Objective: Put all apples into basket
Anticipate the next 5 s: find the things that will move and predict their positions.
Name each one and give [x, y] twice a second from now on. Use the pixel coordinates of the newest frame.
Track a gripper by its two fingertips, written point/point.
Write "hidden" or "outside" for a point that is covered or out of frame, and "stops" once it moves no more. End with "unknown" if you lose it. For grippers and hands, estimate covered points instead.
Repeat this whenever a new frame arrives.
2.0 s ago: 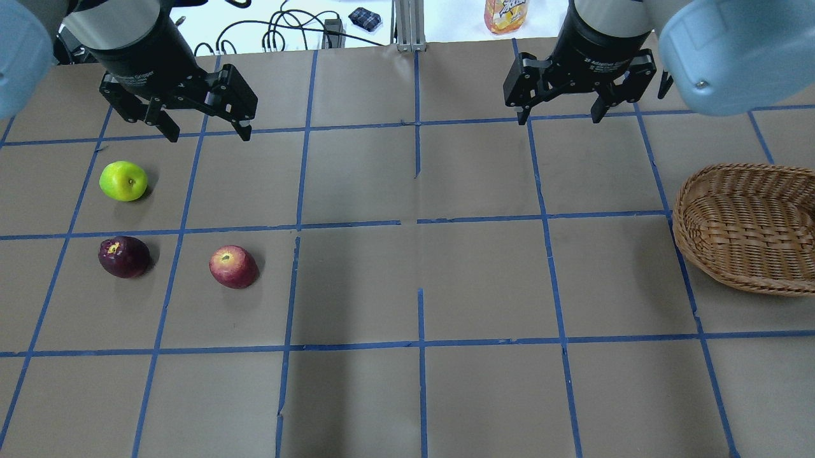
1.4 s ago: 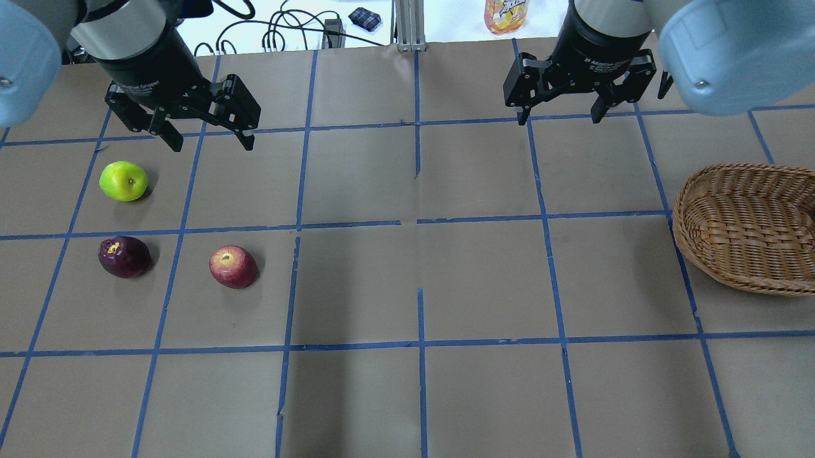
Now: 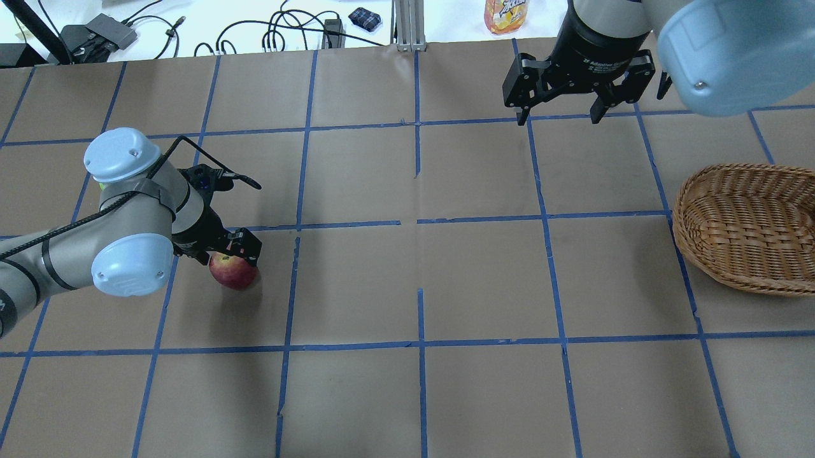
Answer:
red apple: [233, 267] [236, 268] [235, 261] [282, 218] [379, 195] [417, 206] [424, 206] stops
robot's left gripper: [210, 260]/[254, 261] [217, 266]/[258, 266] [219, 258]/[254, 257] [258, 218]/[296, 213] [359, 196]/[397, 186] [401, 207]/[437, 200] [364, 189]/[409, 182] [218, 174]/[267, 176] [96, 216]/[141, 220] [84, 255]/[125, 257] [97, 258]/[138, 260]
robot's right gripper: [522, 119]/[589, 118] [522, 119]/[589, 118] [522, 120]/[589, 119] [522, 120]/[589, 119] [520, 119]/[588, 119] [520, 136]/[586, 136] [514, 163]/[575, 162] [499, 181]/[551, 181] [444, 173]/[491, 177] [400, 187]/[445, 190] [402, 205]/[444, 207]

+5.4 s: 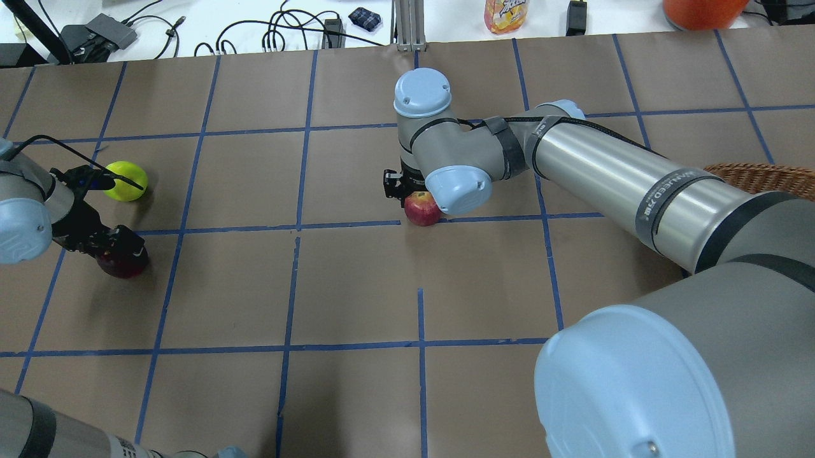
red apple: [424, 206] [494, 169] [670, 146] [794, 195] hidden [801, 221] [801, 221] [801, 221] hidden [801, 221] [801, 221]
dark purple apple: [122, 256] [117, 240] [222, 190] [358, 190] [402, 198] [409, 202] stops
robot's left gripper: [105, 258]/[143, 259] [105, 247]/[139, 247] [207, 192]/[245, 190] [347, 191]/[385, 183] [387, 203]/[423, 195] [379, 196]/[422, 186] [261, 163]/[308, 158] [114, 150]/[157, 152] [83, 150]/[118, 153] [92, 164]/[123, 165] [106, 179]/[134, 178]
robot's right gripper: [405, 203]/[443, 205] [462, 168]/[501, 168] [641, 150]/[685, 145] [783, 195]/outside [805, 231]/outside [789, 218]/outside [734, 187]/[785, 178] [578, 156]/[629, 156] [442, 148]/[490, 151] [397, 172]/[442, 176] [388, 192]/[431, 194]

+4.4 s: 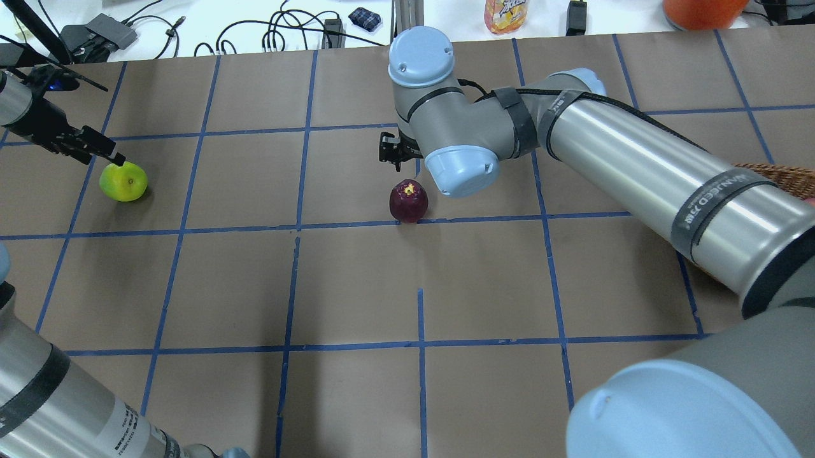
dark purple apple: [409, 202] [409, 202] [411, 197] [473, 168] [621, 148] [747, 188] [762, 214] [758, 220] hidden hidden hidden
green apple: [124, 181] [124, 181] [128, 178] [165, 166] [253, 153] [375, 163] [422, 185] [427, 195] stops
robot's left gripper: [90, 160]/[121, 162] [103, 177]/[132, 177] [114, 180]/[136, 180] [145, 165]/[170, 161] [234, 158]/[267, 149] [367, 162]/[401, 151] [408, 190]/[443, 183] [372, 171]/[417, 164] [276, 135]/[328, 131] [214, 124]/[272, 119] [195, 129]/[257, 125]
robot's right gripper: [401, 166]/[447, 170] [387, 188]/[431, 191] [391, 198]/[430, 200] [438, 159]/[477, 161] [599, 140]/[643, 139] [738, 194]/[781, 188] [742, 214]/[787, 205] [723, 194]/[775, 185] [591, 151]/[643, 151] [437, 155]/[485, 162] [401, 180]/[446, 186]

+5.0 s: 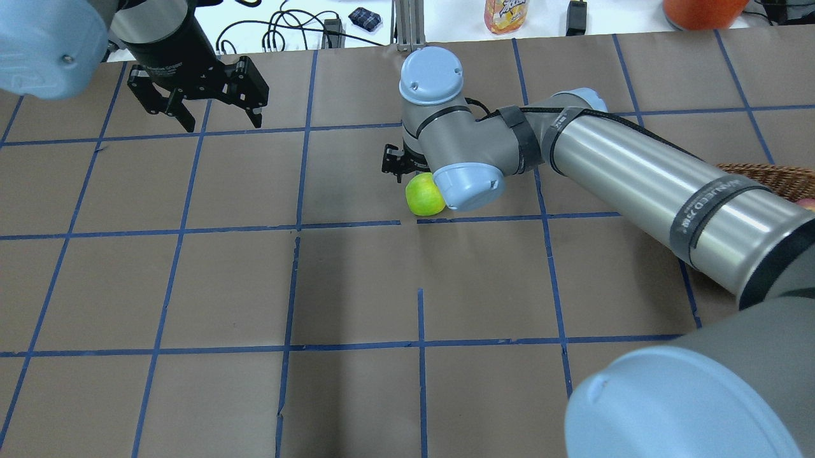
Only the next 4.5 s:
green apple: [427, 195] [427, 195] [482, 169] [601, 153] [716, 195] [716, 214] [708, 216] stops
robot's left gripper: [196, 128]/[257, 124] [188, 141]/[252, 138] [186, 143]/[249, 139] [183, 143]/[247, 139] [183, 142]/[247, 138] [183, 143]/[247, 139] [182, 142]/[246, 138] stops
robot's right gripper: [402, 179]/[447, 185] [403, 191]/[444, 195] [431, 174]/[466, 175] [573, 150]/[614, 148] [699, 196]/[739, 190] [717, 208]/[765, 199] [747, 173]/[800, 164] [698, 112]/[766, 113] [569, 121]/[639, 129] [550, 122]/[620, 128]

